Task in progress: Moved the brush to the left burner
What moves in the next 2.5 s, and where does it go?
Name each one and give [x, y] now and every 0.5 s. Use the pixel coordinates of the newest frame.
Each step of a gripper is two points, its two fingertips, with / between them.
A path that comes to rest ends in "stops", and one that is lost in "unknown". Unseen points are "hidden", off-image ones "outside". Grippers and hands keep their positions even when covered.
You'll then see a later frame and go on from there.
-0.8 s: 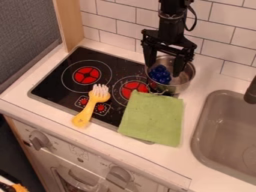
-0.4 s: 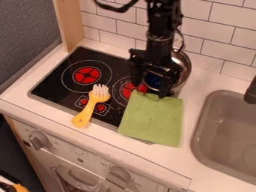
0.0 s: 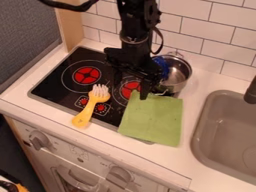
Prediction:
yellow dish brush: [91, 105] [91, 105] [91, 106] [90, 108] [90, 83] [91, 65]
black robot gripper: [116, 85]/[143, 99] [92, 86]/[120, 100] [79, 89]/[106, 102] [84, 96]/[107, 105] [85, 71]/[107, 79] [86, 55]/[108, 61]

